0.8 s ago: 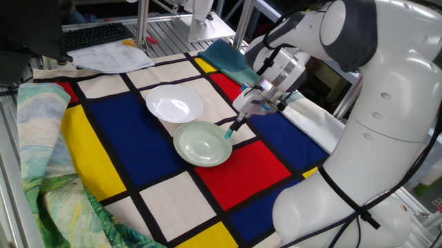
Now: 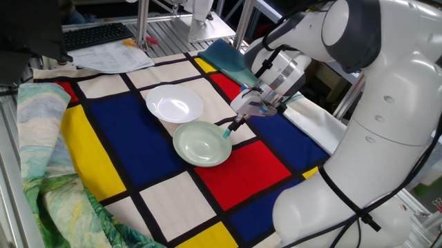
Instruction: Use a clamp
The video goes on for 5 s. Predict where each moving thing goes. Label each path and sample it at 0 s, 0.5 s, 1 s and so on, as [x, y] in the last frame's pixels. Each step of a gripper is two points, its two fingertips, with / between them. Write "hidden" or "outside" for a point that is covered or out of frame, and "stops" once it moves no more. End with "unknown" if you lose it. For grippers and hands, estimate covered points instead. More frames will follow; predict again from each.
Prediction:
gripper: [231, 131]/[230, 131] [231, 131]/[230, 131] [231, 131]/[230, 131] [231, 131]/[230, 131] [240, 128]/[227, 129] [241, 127]/[227, 128] [247, 109]/[238, 112] [236, 104]/[227, 105] [218, 98]/[209, 99] [207, 94]/[199, 95] [203, 93]/[196, 95]

